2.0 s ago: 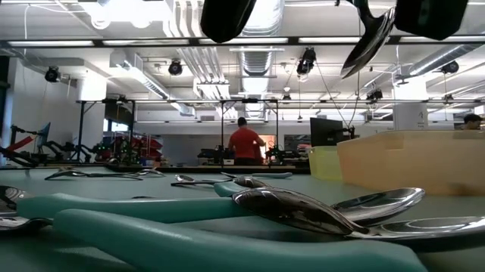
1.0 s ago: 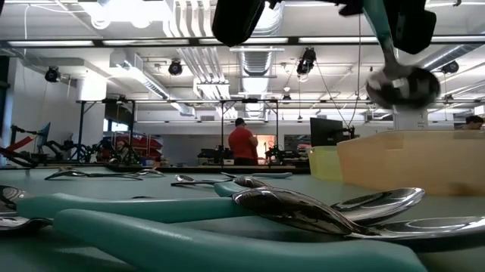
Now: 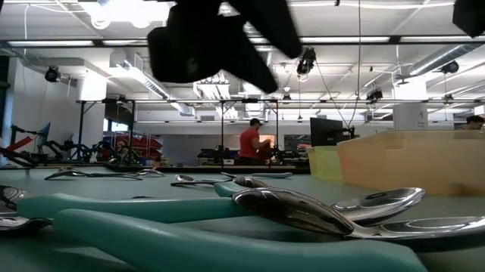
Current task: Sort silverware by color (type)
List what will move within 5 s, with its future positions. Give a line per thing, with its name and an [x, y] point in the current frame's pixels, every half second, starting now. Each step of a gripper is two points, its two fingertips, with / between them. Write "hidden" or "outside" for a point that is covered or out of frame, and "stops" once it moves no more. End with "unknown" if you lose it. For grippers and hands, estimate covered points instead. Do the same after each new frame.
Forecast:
teal-handled spoon: [250, 216] [250, 216] [250, 216] [250, 216] [247, 219] [247, 219] [256, 208] [258, 213] stops
large all-metal spoon: [261, 209] [261, 209] [261, 209] [261, 209] [279, 209] [279, 209] [246, 199] [239, 141] [244, 157] [250, 174] [254, 186]
robot's left gripper: [275, 79]/[294, 50] [141, 129]/[131, 114] [179, 151]/[166, 151] [169, 196]/[156, 201] [187, 180]/[174, 183] [165, 214]/[147, 220] [164, 225]/[163, 226] [170, 158]/[170, 158] [189, 105]/[189, 104] [186, 133]/[184, 131] [202, 157]/[195, 152]
robot's right gripper: outside outside outside outside outside outside outside outside [371, 21]/[379, 47] [359, 32]/[367, 55] [353, 39]/[362, 60]

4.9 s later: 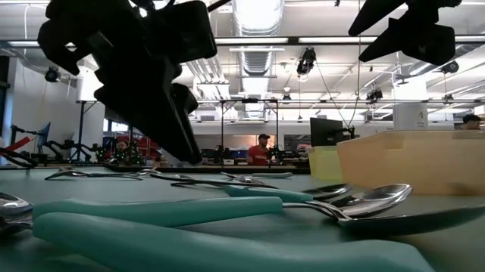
large all-metal spoon: [254, 187] [255, 186] [256, 185] [263, 138] [261, 53] [249, 22] [250, 11] [254, 11] [249, 22] [275, 50] [350, 103]
robot's left gripper: [196, 161]/[188, 157] [221, 168]/[216, 164] [215, 209]/[214, 210] [223, 150]/[223, 148] [229, 65]/[230, 63] [239, 22]/[241, 20] [240, 21]/[242, 19] [242, 19]/[244, 17] [242, 24]/[246, 20] [243, 12]/outside [231, 8]/outside
robot's right gripper: [352, 39]/[361, 59] [353, 39]/[362, 60] [354, 39]/[363, 60] [354, 39]/[363, 60] [313, 11]/[323, 36] outside/[272, 19] [251, 3]/[258, 24] [249, 11]/[255, 27] [246, 19]/[247, 20] [264, 35]/[264, 35] [347, 98]/[347, 98]

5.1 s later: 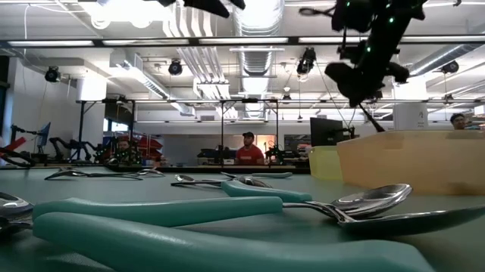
gray-handled spoon: [212, 181] [212, 181] [212, 181] [211, 181] [206, 182] [231, 156] [254, 104] [274, 65] [288, 56] [289, 56] [299, 60]
all-metal spoon: [224, 183] [224, 183] [224, 183] [223, 183] [218, 183] [213, 183] stops
robot's left gripper: [229, 15]/[243, 7] [224, 75]/[236, 72] [198, 153]/[191, 152] [212, 176]/[202, 177] [198, 204]/[197, 205] [218, 167]/[218, 167] [262, 100]/[262, 100] [273, 58]/[273, 57] [291, 56]/[291, 56] [291, 55]/[291, 54] [292, 56]/[297, 50]
robot's right gripper: [353, 106]/[353, 106] [352, 133]/[354, 132] [349, 131]/[353, 130] [349, 131]/[352, 130] [349, 131]/[352, 130] [346, 123]/[350, 123] [301, 66]/[305, 72] [285, 39]/[290, 54] [282, 33]/[287, 48] [285, 42]/[287, 48] [289, 50]/[289, 52]

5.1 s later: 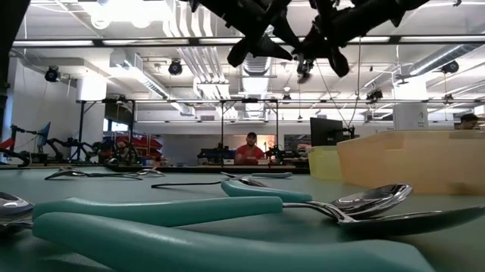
gray-handled spoon: [302, 60] [428, 89] hidden hidden hidden hidden hidden hidden hidden hidden hidden
gray-handled spoon: [257, 175] [257, 175] [257, 175] [257, 175] [257, 175] [254, 175] [253, 149] [253, 117] [252, 85] [251, 91] [253, 98]
robot's left gripper: [291, 56]/[299, 48] [270, 94]/[280, 87] [265, 142]/[268, 141] [249, 159]/[253, 160] [247, 175]/[250, 177] [243, 178]/[244, 178] [263, 151]/[263, 151] [259, 108]/[259, 108] [246, 92]/[246, 92] [257, 90]/[257, 90] [257, 98]/[257, 98]
robot's right gripper: [294, 54]/[294, 56] [396, 92]/[397, 94] [408, 97]/[411, 106] [396, 97]/[397, 105] [388, 104]/[387, 109] [385, 104]/[385, 109] [372, 102]/[372, 107] [311, 80]/[316, 86] [296, 80]/[300, 89] [271, 82]/[275, 92] [259, 84]/[263, 93]

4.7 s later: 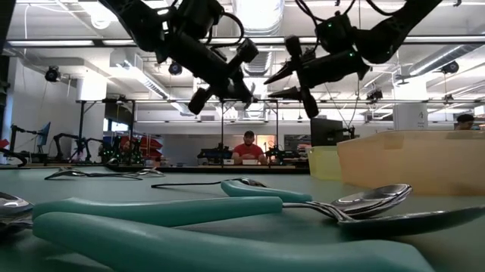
gray-handled spoon: [250, 97] [255, 99] [260, 101] [265, 103] [283, 96] hidden hidden hidden hidden hidden hidden
all-metal spoon: [85, 175] [85, 175] [85, 175] [85, 175] [85, 175] [85, 175] [85, 175] [85, 175] [101, 175] [112, 175] [111, 175]
robot's left gripper: [251, 97]/[251, 97] [259, 96]/[259, 96] [263, 93]/[263, 93] [263, 93]/[263, 93] [271, 90]/[271, 90] [246, 114]/[246, 114] [139, 144]/[139, 144] [98, 162]/[95, 163] [108, 172]/[103, 175] [122, 166]/[120, 169] [107, 185]/[106, 187]
robot's right gripper: [265, 84]/[269, 94] [258, 86]/[261, 96] [258, 87]/[262, 96] [261, 94]/[262, 96] [278, 92]/[278, 94] [357, 100]/[358, 103] [395, 119]/[399, 125] [395, 118]/[401, 126] [388, 118]/[395, 126] [376, 119]/[383, 128] [377, 121]/[382, 129]

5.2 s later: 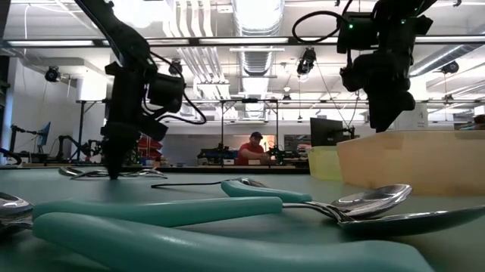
all-metal spoon: [111, 175] [162, 147] [244, 104] [261, 88] [265, 97] [282, 91] [281, 92] [289, 102] [330, 117] hidden hidden
robot's left gripper: [111, 183]/[111, 184] [179, 147]/[179, 147] [252, 94]/[252, 94] [262, 82]/[262, 82] [265, 91]/[265, 91] [284, 84]/[284, 84] [281, 87]/[281, 87] [283, 84]/[287, 78] [269, 100]/[277, 93] [164, 143]/[170, 146] [137, 159]/[142, 162]
robot's right gripper: [375, 126]/[380, 131] [365, 121]/[372, 128] [289, 76]/[295, 86] [276, 70]/[282, 80] [270, 73]/[275, 83] [269, 72]/[274, 82] [275, 83]/[275, 84] [281, 90]/[281, 90] [344, 122]/[344, 122] [346, 129]/[347, 129] [340, 127]/[343, 127]

